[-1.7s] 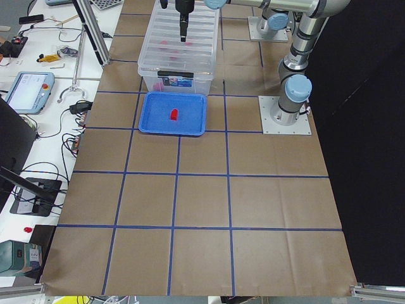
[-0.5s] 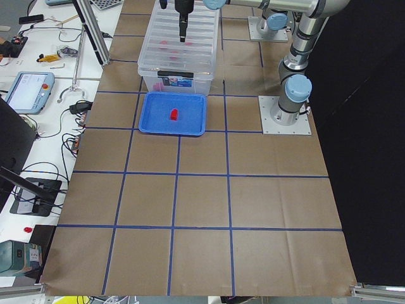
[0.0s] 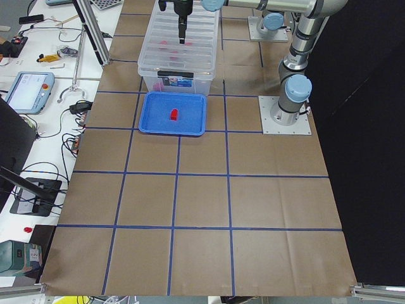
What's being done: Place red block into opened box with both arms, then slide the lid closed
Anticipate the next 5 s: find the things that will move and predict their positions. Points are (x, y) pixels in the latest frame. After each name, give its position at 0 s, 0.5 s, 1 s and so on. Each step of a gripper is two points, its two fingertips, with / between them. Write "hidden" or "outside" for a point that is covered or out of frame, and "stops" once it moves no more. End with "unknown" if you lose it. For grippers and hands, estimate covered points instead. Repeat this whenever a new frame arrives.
clear ribbed box lid: (181, 34) (181, 34) (181, 34) (181, 33) (181, 33) (182, 32) (182, 31) (182, 28) (183, 24) (183, 20) (184, 18)
robot's left gripper: (183, 44)/(184, 31) (182, 45)/(184, 33) (183, 44)/(185, 32) (184, 43)/(185, 31) (186, 43)/(187, 30) (186, 44)/(187, 32) (181, 59)/(184, 46) (173, 79)/(184, 67) (167, 99)/(182, 91) (165, 106)/(181, 103) (166, 111)/(182, 109)
robot's right gripper: outside outside (192, 2)/outside (194, 5)/outside (195, 5)/outside (196, 4)/outside (196, 2)/outside (197, 0)/outside outside outside outside

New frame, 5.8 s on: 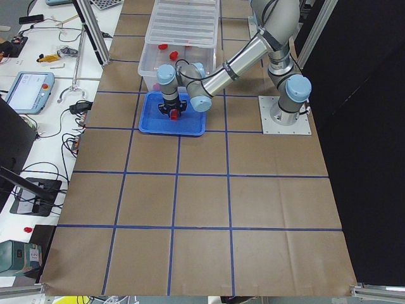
red block: (174, 114) (175, 96) (176, 77) (177, 62) (178, 57) hidden hidden hidden hidden hidden hidden
robot's left gripper: (171, 115)/(180, 114) (170, 111)/(176, 111) (172, 91)/(179, 90) (176, 62)/(183, 61) (177, 58)/(184, 57) (180, 69)/(186, 68) (178, 76)/(184, 75) (180, 81)/(186, 80) (179, 79)/(186, 78) (173, 70)/(188, 67) (174, 57)/(190, 52)

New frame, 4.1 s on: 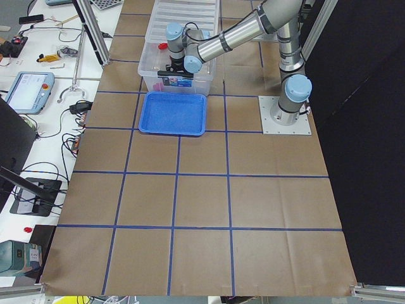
robot's left gripper: (178, 79)/(187, 78) (173, 68)/(188, 65) (174, 56)/(190, 51) (180, 55)/(192, 45) (186, 53)/(190, 41) (191, 53)/(190, 41) stops

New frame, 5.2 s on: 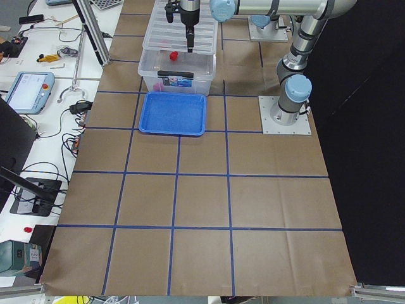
clear ribbed box lid: (183, 19) (183, 22) (182, 24) (182, 25) (182, 27) (182, 28) (182, 29) (182, 30) (181, 31) stops
robot's right gripper: outside outside outside outside outside (199, 2)/outside (199, 3)/outside (200, 5)/(200, 2) (200, 8)/(201, 5) (200, 8)/(201, 5) (197, 1)/outside

